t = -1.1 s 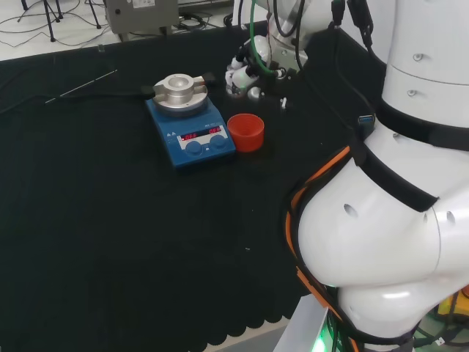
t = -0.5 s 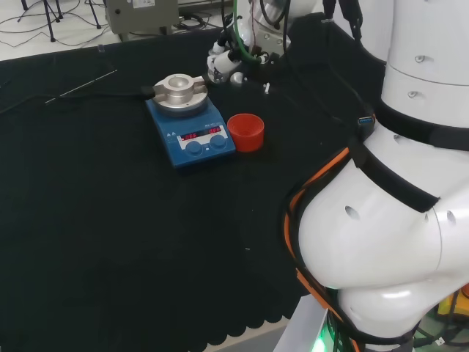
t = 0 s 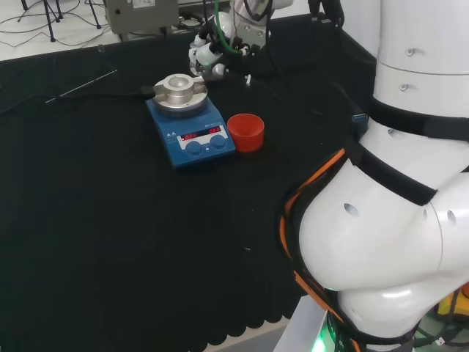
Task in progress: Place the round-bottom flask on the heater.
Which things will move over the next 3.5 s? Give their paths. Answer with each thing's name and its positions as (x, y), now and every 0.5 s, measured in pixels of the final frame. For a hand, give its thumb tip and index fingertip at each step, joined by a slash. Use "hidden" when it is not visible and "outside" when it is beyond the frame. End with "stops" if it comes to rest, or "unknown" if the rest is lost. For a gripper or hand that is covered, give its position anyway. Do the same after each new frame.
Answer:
clear glass round-bottom flask: (199, 67) (183, 69) (177, 75) (177, 78) stops
white robot hand: (193, 59)/(197, 52) (177, 59)/(182, 53) (171, 65)/(176, 58) (173, 70)/(177, 62) (174, 72)/(179, 64) (175, 73)/(180, 63) (176, 68)/(185, 52) (178, 65)/(188, 47)

